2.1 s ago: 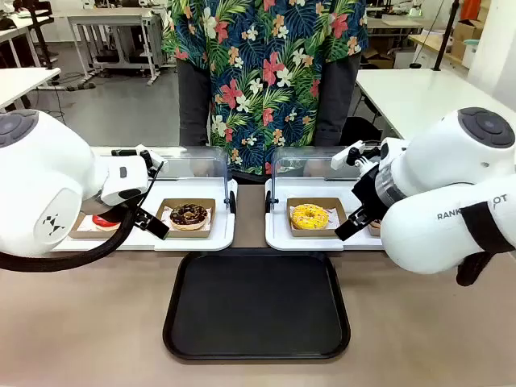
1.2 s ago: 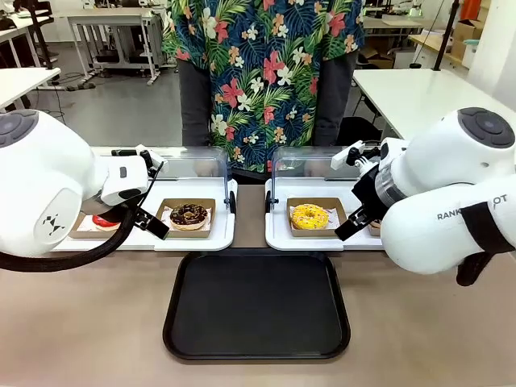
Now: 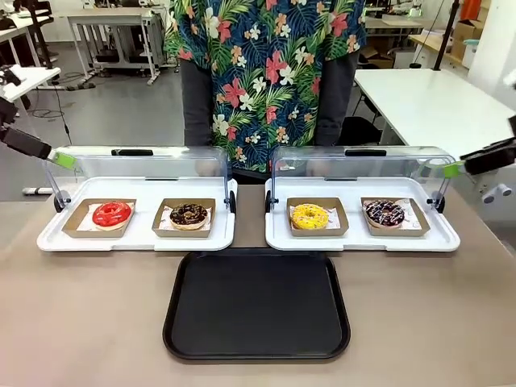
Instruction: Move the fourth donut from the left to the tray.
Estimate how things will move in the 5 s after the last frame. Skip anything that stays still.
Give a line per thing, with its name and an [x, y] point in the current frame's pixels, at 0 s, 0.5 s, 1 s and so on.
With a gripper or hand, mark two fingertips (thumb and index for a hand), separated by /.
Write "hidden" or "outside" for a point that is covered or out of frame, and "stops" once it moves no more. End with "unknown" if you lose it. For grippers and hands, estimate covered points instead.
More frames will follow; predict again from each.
left gripper: [74, 164]/[73, 160] [56, 162]/[56, 150] [52, 166]/[53, 150] [48, 168]/[50, 152] stops
right gripper: [444, 172]/[447, 165] [494, 178]/[498, 164] outside outside outside outside outside outside outside outside outside
hand on the right: [309, 172]/[316, 184] [310, 173]/[317, 185] [309, 173]/[316, 185] [309, 173]/[316, 185] [308, 173]/[316, 185] [308, 173]/[315, 185] [309, 173]/[316, 185] [315, 169]/[321, 182] [328, 160]/[333, 174] [399, 114]/[401, 135] [397, 132]/[402, 153]

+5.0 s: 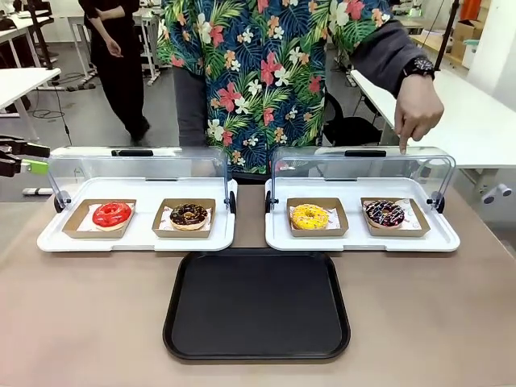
right gripper: outside outside outside outside [463, 190]/[457, 164] [447, 222]/[437, 189] [442, 231]/[431, 198] [438, 234]/[425, 200] [428, 240]/[415, 207] [424, 241]/[412, 209] [421, 240]/[410, 208]
hand on the left: [210, 179]/[202, 190] [195, 177]/[188, 189] [190, 176]/[183, 188] [198, 177]/[191, 189] [210, 178]/[202, 189] [213, 178]/[205, 189] stops

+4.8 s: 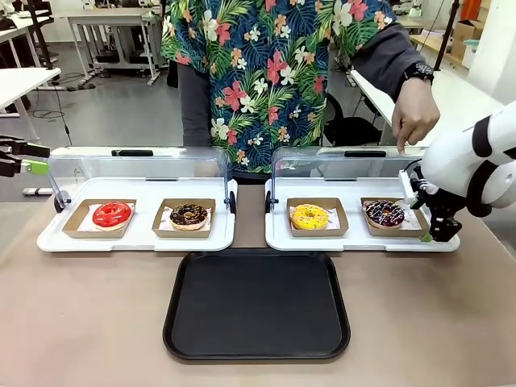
chocolate sprinkle donut with white drizzle in a cardboard box: [393, 216] [393, 216] [393, 216] [390, 215] [389, 213] [386, 209] [381, 203] [370, 202] [350, 209] [336, 211] [317, 227]
right gripper: [422, 240]/[410, 208] [420, 240]/[410, 209] [417, 240]/[409, 216] [413, 236]/[410, 224] [413, 233]/[411, 225] [410, 230]/[408, 221] [407, 225]/[405, 217] [395, 226]/[394, 218] [374, 234]/[374, 225] [360, 236]/[360, 228] [341, 252]/[341, 244]
hand on the right: [395, 136]/[401, 153] [394, 136]/[401, 153] [395, 136]/[401, 153] [395, 136]/[401, 153] [380, 128]/[387, 145] [355, 140]/[362, 156] [329, 159]/[337, 172] [309, 173]/[316, 185] stops

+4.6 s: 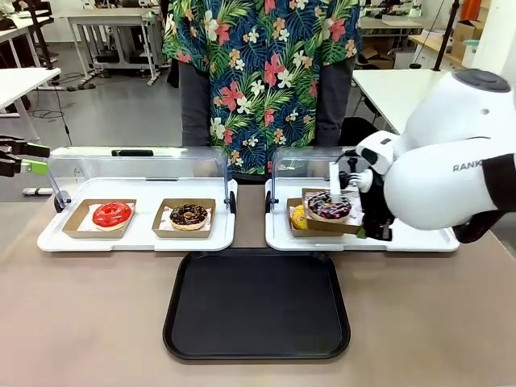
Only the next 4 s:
chocolate sprinkle donut with white drizzle in a cardboard box: [334, 211] [313, 231] [292, 251] [271, 271] [255, 287] stops
right gripper: [357, 236]/[357, 228] [337, 256]/[337, 248] [318, 277]/[318, 268] [298, 297]/[298, 289] [282, 313]/[282, 304] [282, 316]/[282, 299] [282, 320]/[282, 289] [285, 318]/[285, 283] [287, 317]/[286, 280]

